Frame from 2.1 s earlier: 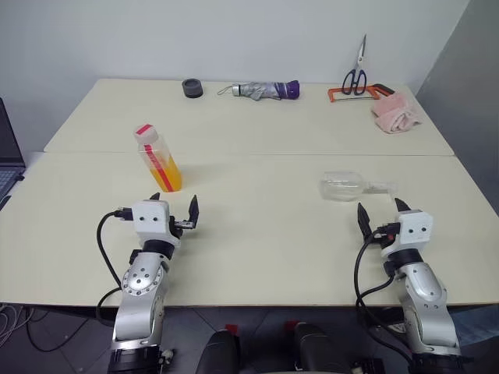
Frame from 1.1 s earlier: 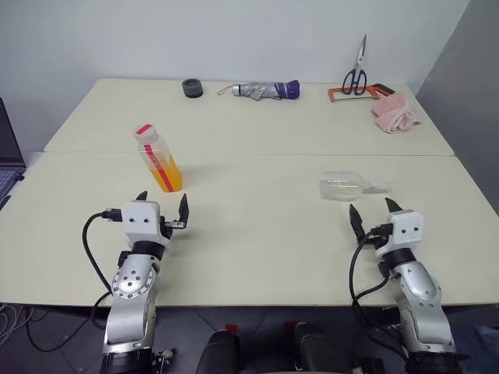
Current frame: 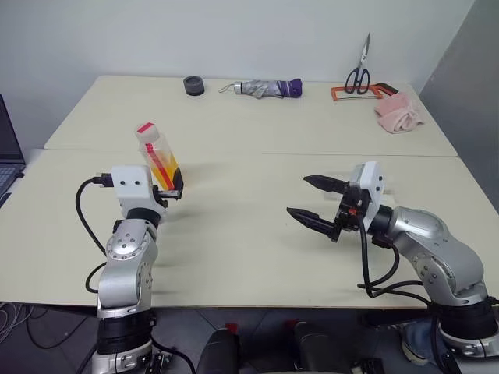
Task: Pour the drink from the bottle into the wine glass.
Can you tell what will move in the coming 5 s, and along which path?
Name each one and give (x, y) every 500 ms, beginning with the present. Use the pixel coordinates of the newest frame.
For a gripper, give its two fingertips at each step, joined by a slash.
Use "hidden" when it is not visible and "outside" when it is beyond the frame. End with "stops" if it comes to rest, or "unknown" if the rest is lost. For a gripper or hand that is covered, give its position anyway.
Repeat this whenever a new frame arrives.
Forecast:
clear bottle of orange drink: (161, 161) (161, 161) (161, 161) (161, 161) (161, 161) (165, 157) (196, 165) (234, 173) (272, 182) (296, 197) (309, 210)
bottle cap with red stripe: (146, 133) (146, 133) (149, 130) (149, 130) (149, 130) (154, 130) (188, 138) (230, 148) (273, 157) (298, 172) (313, 187)
left gripper: (141, 167)/(179, 167) (132, 145)/(169, 143) (129, 143)/(168, 142) (138, 144)/(175, 144) (140, 142)/(178, 142) (153, 143)/(172, 142) (188, 149)/(204, 152) (232, 157)/(245, 164) (276, 164)/(286, 176) (303, 179)/(310, 196) (317, 194)/(321, 213)
right gripper: (286, 208)/(303, 178) (281, 213)/(297, 182) (278, 207)/(294, 177) (276, 206)/(292, 175) (276, 205)/(292, 175) (274, 203)/(292, 172) (281, 203)/(299, 172) (288, 203)/(308, 173) (295, 203)/(317, 174) (307, 204)/(330, 177) (303, 198)/(327, 170)

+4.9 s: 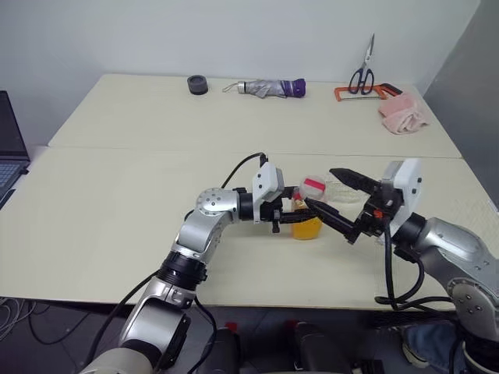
clear bottle of orange drink: (309, 210) (310, 210) (310, 212) (312, 215) (310, 210) (310, 210) (308, 209) (307, 203) (308, 199) stops
bottle cap with red stripe: (313, 187) (313, 188) (314, 189) (317, 192) (316, 188) (316, 188) (314, 188) (313, 181) (314, 176) stops
left gripper: (317, 194)/(320, 213) (317, 195)/(321, 213) (319, 196)/(323, 216) (321, 199)/(326, 219) (320, 194)/(324, 213) (320, 194)/(324, 214) (318, 195)/(322, 214) (317, 189)/(321, 207) (317, 183)/(321, 201) stops
right gripper: (304, 199)/(329, 170) (297, 196)/(320, 171) (302, 200)/(311, 176) (309, 202)/(319, 173) (289, 189)/(325, 166) (299, 183)/(317, 173) (298, 191)/(310, 174) (308, 189)/(327, 163) (302, 182)/(333, 161) (300, 172)/(331, 161) (300, 176)/(318, 165)

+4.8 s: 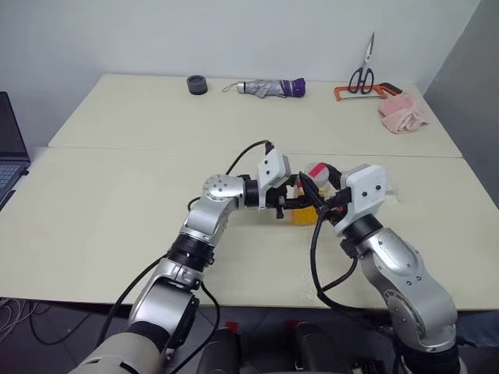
bottle cap with red stripe: (317, 174) (316, 178) (317, 181) (313, 176) (309, 172) stops
left gripper: (318, 180)/(323, 199) (319, 186)/(322, 205) (320, 190)/(323, 209) (316, 185)/(319, 204) (312, 181)/(316, 199) stops
right gripper: (299, 171)/(322, 163) (301, 184)/(313, 167) (303, 191)/(311, 169) (300, 183)/(318, 157) (296, 175)/(326, 145) (297, 173)/(330, 144) (298, 175)/(330, 146) (300, 176)/(332, 147) (303, 178)/(335, 150) stops

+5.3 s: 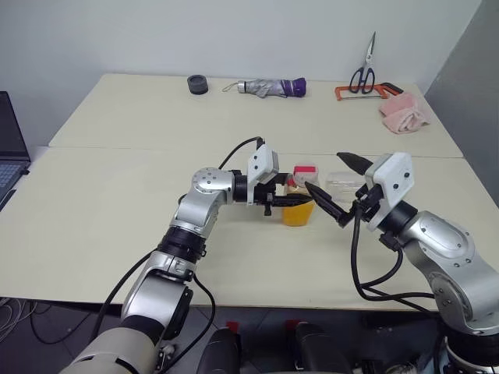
clear bottle of orange drink: (300, 196) (300, 196) (300, 196) (300, 196) (301, 197) (302, 196) (303, 196) (302, 196) (298, 196) (269, 179) (210, 156)
bottle cap with red stripe: (306, 173) (306, 174) (306, 173) (306, 173) (307, 173) (307, 171) (317, 162) (344, 178) (388, 235) (384, 238) hidden
left gripper: (310, 180)/(313, 198) (310, 180)/(313, 198) (310, 180)/(313, 198) (310, 180)/(313, 198) (310, 180)/(314, 198) (310, 179)/(314, 198) (312, 179)/(316, 198) (311, 180)/(316, 198) (306, 179)/(311, 197) (273, 163)/(282, 177) (204, 139)/(220, 146)
right gripper: (305, 182)/(336, 153) (303, 185)/(334, 155) (301, 188)/(330, 158) (298, 184)/(327, 155) (290, 181)/(315, 153) (288, 175)/(306, 155) (300, 163)/(314, 149) (325, 178)/(344, 166) (363, 234)/(391, 227) (346, 231)/(375, 214) (261, 208)/(281, 177)

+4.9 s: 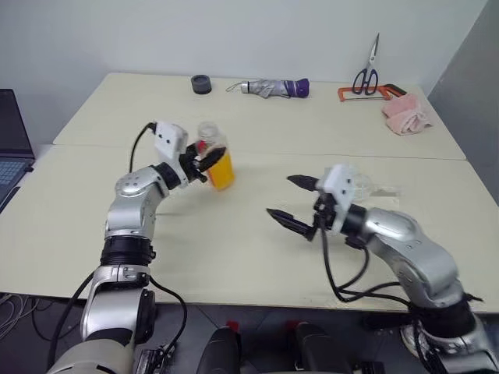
clear bottle of orange drink: (215, 157) (189, 152) (188, 151) (187, 150) (187, 150) (187, 150) (187, 150) (185, 151) (179, 152) stops
clear wine glass: (363, 189) (359, 187) (359, 187) (359, 187) (359, 187) (359, 187) (359, 187) (355, 182) (336, 165) (302, 164) (268, 163)
left gripper: (210, 140)/(226, 147) (181, 136)/(198, 140) (174, 142)/(199, 149) (168, 150)/(200, 158) (167, 169)/(199, 183) (242, 180)/(260, 210) (271, 195)/(279, 230) (267, 195)/(276, 228) (243, 193)/(258, 220) (228, 184)/(246, 210) (213, 175)/(234, 200)
right gripper: (266, 209)/(286, 178) (242, 206)/(260, 176) (242, 206)/(260, 175) (246, 206)/(265, 176) (282, 223)/(300, 189) (357, 212)/(375, 182) (373, 199)/(387, 173) (370, 186)/(376, 174) (348, 171)/(352, 162) (305, 174)/(312, 168) (263, 177)/(271, 175)

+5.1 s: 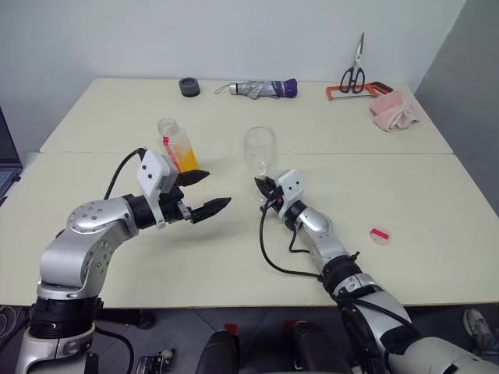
clear bottle of orange drink: (179, 152) (179, 152) (179, 152) (182, 152) (185, 150) (185, 150) (185, 150) (186, 150) (195, 145) (224, 123) (239, 112)
left gripper: (210, 173)/(232, 198) (206, 168)/(228, 193) (203, 162)/(225, 189) (200, 163)/(224, 186) (190, 161)/(216, 180) (178, 152)/(206, 167) (166, 142)/(197, 153) (173, 136)/(202, 146) (188, 135)/(205, 141) (218, 116)/(236, 126) (233, 101)/(250, 120)
right gripper: (254, 178)/(263, 176) (253, 178)/(263, 177) (244, 191)/(267, 176) (258, 203)/(278, 185) (271, 212)/(291, 189) (277, 219)/(296, 191) (283, 225)/(302, 192) (280, 223)/(298, 189) (279, 214)/(300, 181) (283, 188)/(310, 159) (287, 179)/(316, 151)

